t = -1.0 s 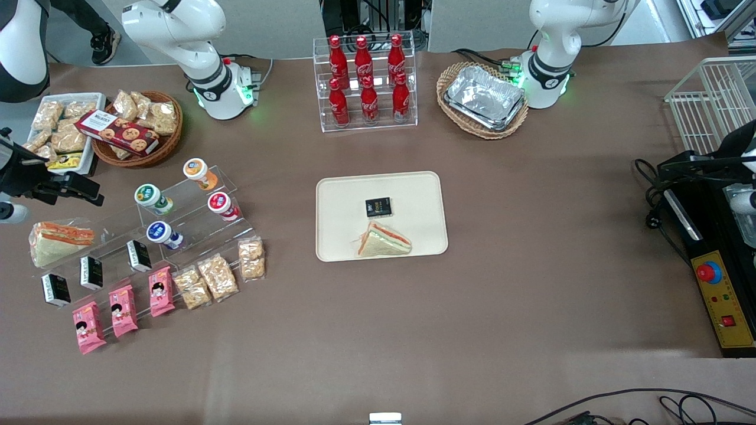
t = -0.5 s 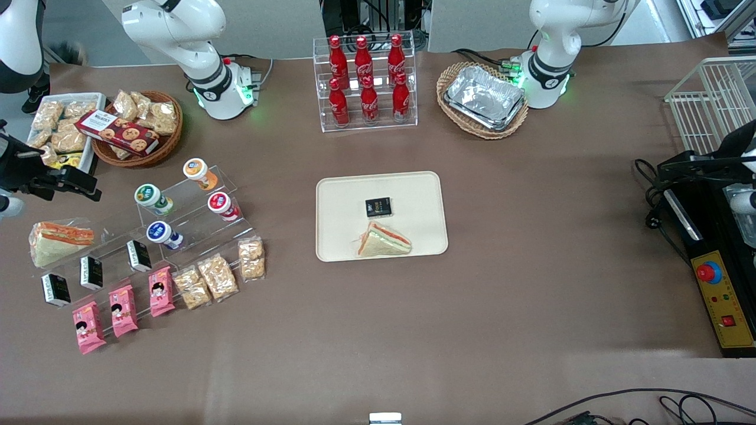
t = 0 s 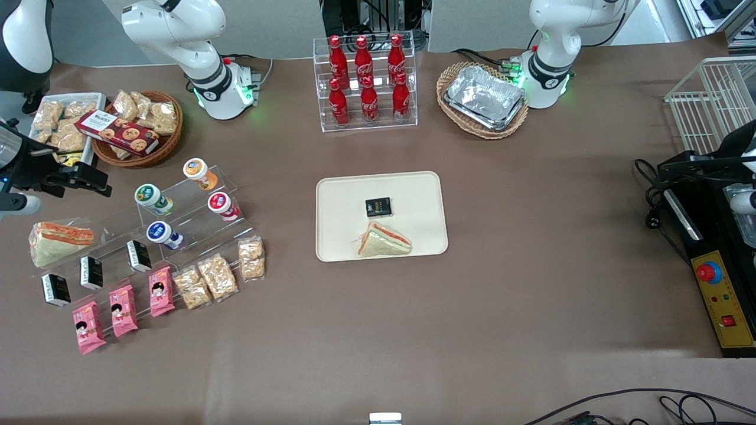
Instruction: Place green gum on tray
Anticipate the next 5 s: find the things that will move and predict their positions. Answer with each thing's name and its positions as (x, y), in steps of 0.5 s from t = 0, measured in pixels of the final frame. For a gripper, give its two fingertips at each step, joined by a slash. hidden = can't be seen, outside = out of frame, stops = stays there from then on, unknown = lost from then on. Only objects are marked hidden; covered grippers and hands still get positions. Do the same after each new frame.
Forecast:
green-lidded gum bottle: (152, 198) (152, 198) (152, 198) (152, 198) (152, 198) (152, 198) (152, 198) (152, 198) (152, 198) (136, 184) (135, 162)
gripper: (66, 194)/(109, 193) (65, 175)/(107, 171) (72, 152)/(112, 147) (80, 159)/(119, 155) (103, 184)/(139, 180) (129, 195)/(163, 191) (137, 199)/(169, 195) (142, 201)/(168, 198) (146, 202)/(165, 200) (130, 190)/(151, 187) (103, 158)/(127, 155)

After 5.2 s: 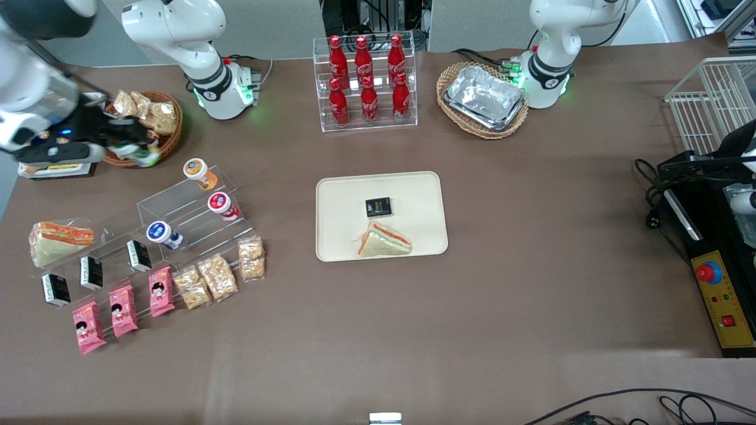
green-lidded gum bottle: (137, 152) hidden hidden hidden hidden hidden hidden hidden (344, 188) stops
gripper: (123, 149)/(147, 147) (220, 142)/(244, 142) (284, 163)/(306, 163) (326, 174)/(346, 175) (345, 180)/(363, 181) (339, 185)/(356, 186) (337, 190)/(355, 190) (334, 189)/(357, 190) (323, 197)/(353, 199) (274, 194)/(310, 198) (207, 214)/(246, 214)

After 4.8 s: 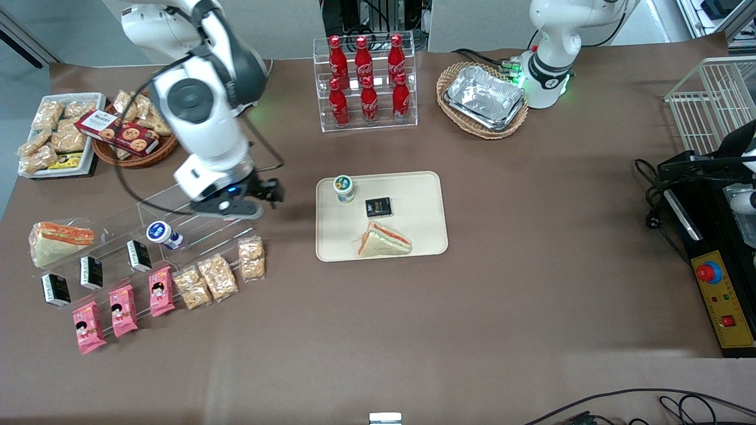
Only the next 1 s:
gripper: (234, 204)/(273, 206) (117, 216)/(160, 212) (39, 211)/(85, 204)

